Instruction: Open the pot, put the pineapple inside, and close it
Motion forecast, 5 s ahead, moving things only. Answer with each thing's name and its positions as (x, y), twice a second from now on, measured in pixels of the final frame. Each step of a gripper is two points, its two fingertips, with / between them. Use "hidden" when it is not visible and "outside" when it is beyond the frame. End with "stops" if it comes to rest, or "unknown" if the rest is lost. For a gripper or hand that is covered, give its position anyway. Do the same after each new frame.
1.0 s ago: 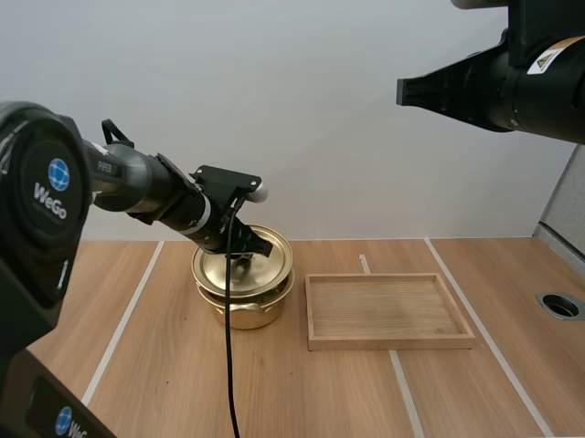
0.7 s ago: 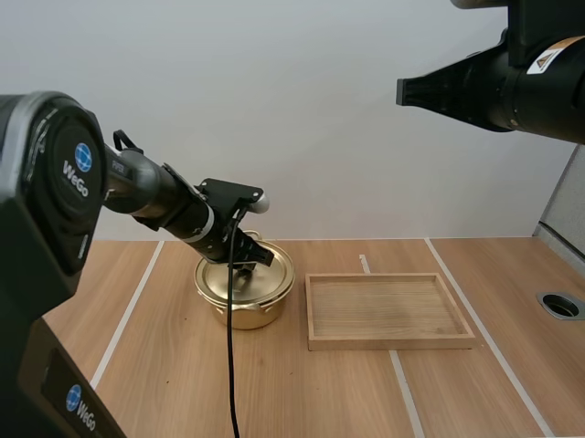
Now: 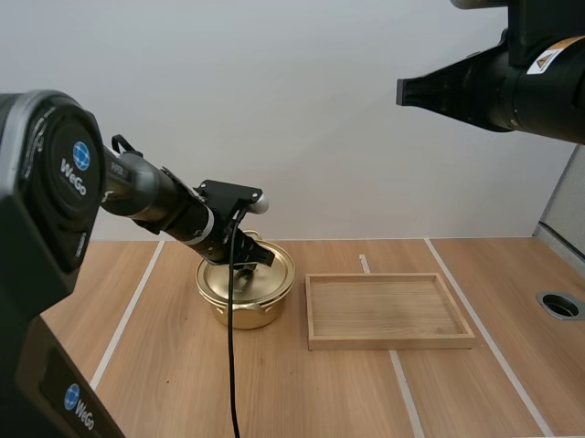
robot's left gripper: (243, 268)/(256, 272) (242, 243)/(276, 250) (230, 166)/(270, 177) (192, 77)/(247, 93) outside/(147, 2) outside (138, 230)/(138, 230) (152, 294)/(152, 294) (155, 313)/(155, 313) stops
robot's right gripper: (458, 88)/(458, 88) (458, 88)/(458, 88) (458, 88)/(458, 88) (458, 88)/(458, 88) (458, 88)/(458, 88) (458, 88)/(458, 88) (458, 88)/(458, 88) (458, 88)/(458, 88) (458, 88)/(458, 88) (458, 88)/(458, 88) (429, 244)/(429, 244)

